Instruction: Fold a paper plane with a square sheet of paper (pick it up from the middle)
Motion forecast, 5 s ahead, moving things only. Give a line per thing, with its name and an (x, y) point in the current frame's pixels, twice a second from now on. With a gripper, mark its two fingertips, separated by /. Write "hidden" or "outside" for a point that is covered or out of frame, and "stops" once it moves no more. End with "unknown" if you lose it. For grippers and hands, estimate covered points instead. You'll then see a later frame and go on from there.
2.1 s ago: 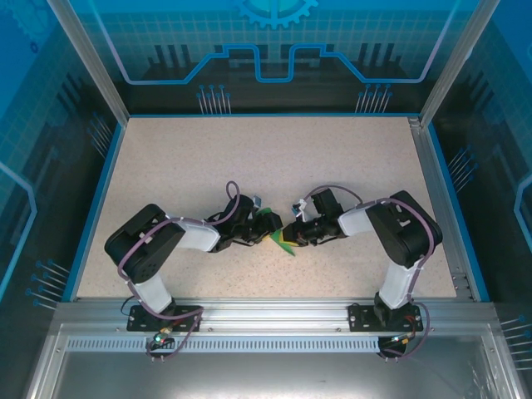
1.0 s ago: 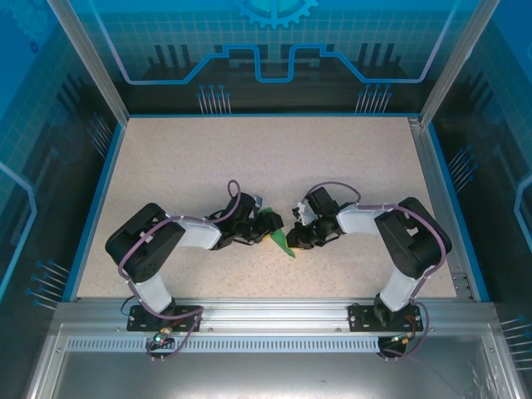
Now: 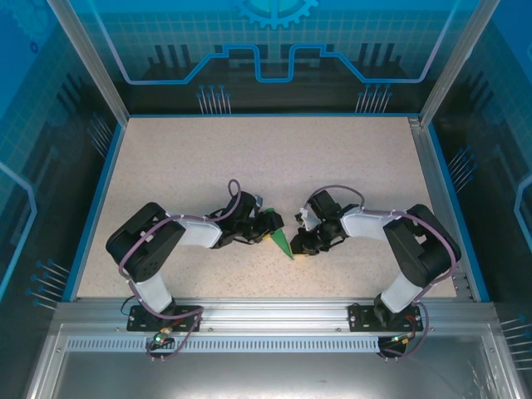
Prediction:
robot's right gripper: (292, 253)/(294, 254) (289, 246)/(294, 247) (288, 251)/(291, 252) (288, 256)/(289, 256) (289, 257)/(292, 258) (291, 258)/(293, 258) (301, 259)/(303, 259) (301, 262)/(305, 262) (292, 252)/(292, 252) stops

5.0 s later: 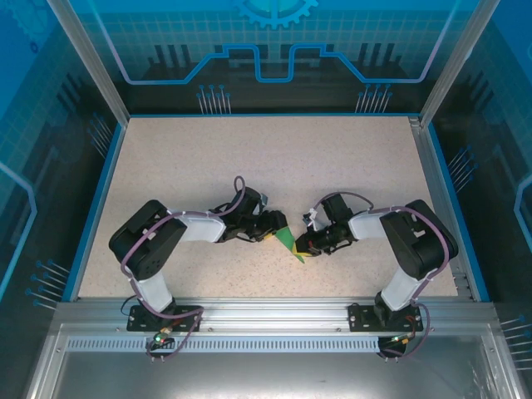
green folded paper plane: (280, 231) (279, 230) (276, 227) (273, 223) (272, 222) (272, 222) (271, 221) (270, 222) (271, 223) (272, 225) (274, 226)
robot's left gripper: (275, 232)/(286, 226) (279, 228)/(291, 222) (281, 232)/(293, 227) (268, 220)/(280, 213) (267, 219)/(279, 213) (267, 219)/(279, 213) (263, 217)/(275, 211) (252, 211)/(264, 204) (265, 202)/(275, 198) (273, 227)/(280, 224) (274, 226)/(280, 223)
robot's right gripper: (294, 252)/(294, 252) (294, 252)/(294, 253) (294, 253)/(294, 253) (294, 253)/(294, 253) (291, 243)/(291, 243) (283, 244)/(283, 244) (284, 246)/(284, 246) (285, 249)/(285, 249) (285, 249)/(285, 249) (286, 250)/(286, 250) (280, 246)/(280, 246)

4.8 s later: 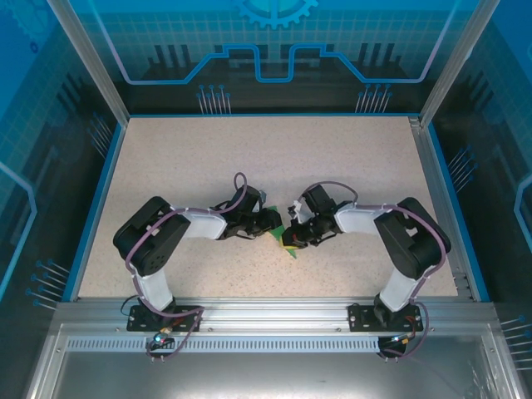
robot's left gripper: (274, 226)/(280, 223) (273, 226)/(280, 224) (274, 226)/(280, 224) (274, 226)/(280, 224) (274, 227)/(280, 224) (268, 220)/(285, 214) (261, 231)/(285, 223) (256, 234)/(279, 223) (264, 235)/(281, 225) (254, 243)/(267, 235) (252, 245)/(264, 237)
robot's right gripper: (282, 246)/(282, 246) (287, 253)/(288, 253) (299, 261)/(300, 261) (305, 267)/(306, 267) (299, 260)/(300, 260) (308, 245)/(315, 246) (314, 236)/(328, 237) (309, 242)/(322, 243) (299, 239)/(311, 240) (287, 236)/(298, 236) (282, 237)/(293, 236)

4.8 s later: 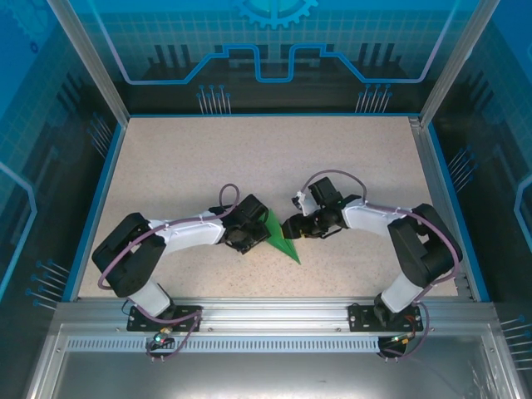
green folded paper plane: (277, 233) (277, 232) (277, 232) (278, 232) (290, 199) (293, 207) (293, 206) stops
robot's left gripper: (252, 245)/(264, 237) (252, 246)/(264, 238) (252, 245)/(264, 237) (250, 245)/(262, 237) (241, 239)/(254, 230) (235, 241)/(249, 233) (234, 242)/(248, 233) (224, 240)/(240, 231) (205, 231)/(230, 220) (158, 215)/(187, 201) (154, 208)/(183, 199)
robot's right gripper: (283, 235)/(294, 235) (276, 239)/(287, 238) (280, 244)/(288, 242) (285, 244)/(285, 244) (296, 210)/(296, 210) (295, 215)/(298, 214) (294, 215)/(299, 215) (292, 204)/(302, 204) (316, 186)/(338, 186) (371, 195)/(402, 199) (359, 187)/(388, 189)

